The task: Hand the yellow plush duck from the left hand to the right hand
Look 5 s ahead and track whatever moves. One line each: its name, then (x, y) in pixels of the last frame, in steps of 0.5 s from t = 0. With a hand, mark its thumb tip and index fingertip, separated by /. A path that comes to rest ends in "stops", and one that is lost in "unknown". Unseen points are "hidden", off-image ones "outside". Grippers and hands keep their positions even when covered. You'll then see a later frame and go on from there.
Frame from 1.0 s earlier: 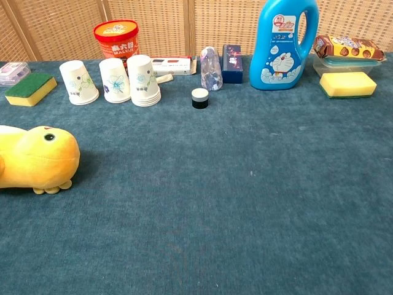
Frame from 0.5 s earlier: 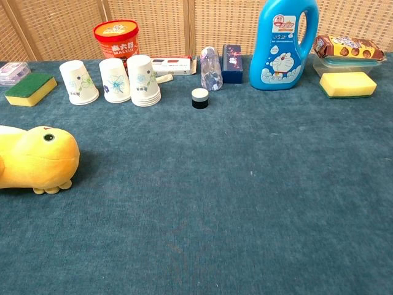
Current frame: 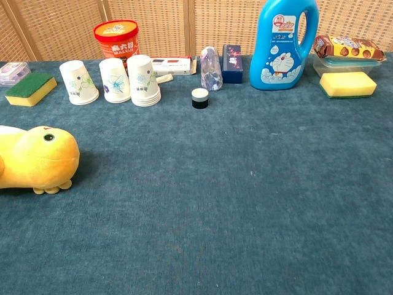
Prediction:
yellow plush duck: (21, 158) (23, 159) (34, 136) (76, 121) (149, 119) (214, 118) (247, 111) (259, 106) (273, 105) (298, 104) (305, 99)
left robot hand: outside (0, 182)/(14, 122) (0, 164)/(17, 103) (41, 150)/(60, 91) (114, 147)/(133, 89) (178, 145)/(193, 88) (212, 137)/(223, 83) (225, 135)/(235, 81) (223, 135)/(234, 78) (187, 133)/(208, 61) (134, 120)/(161, 46)
right robot hand: outside outside outside (392, 123)/(375, 39) (376, 129)/(341, 44) (350, 135)/(300, 52) (329, 142)/(275, 56) (297, 139)/(254, 62) (275, 108)/(266, 79) (282, 106)/(279, 75) (289, 101)/(286, 69)

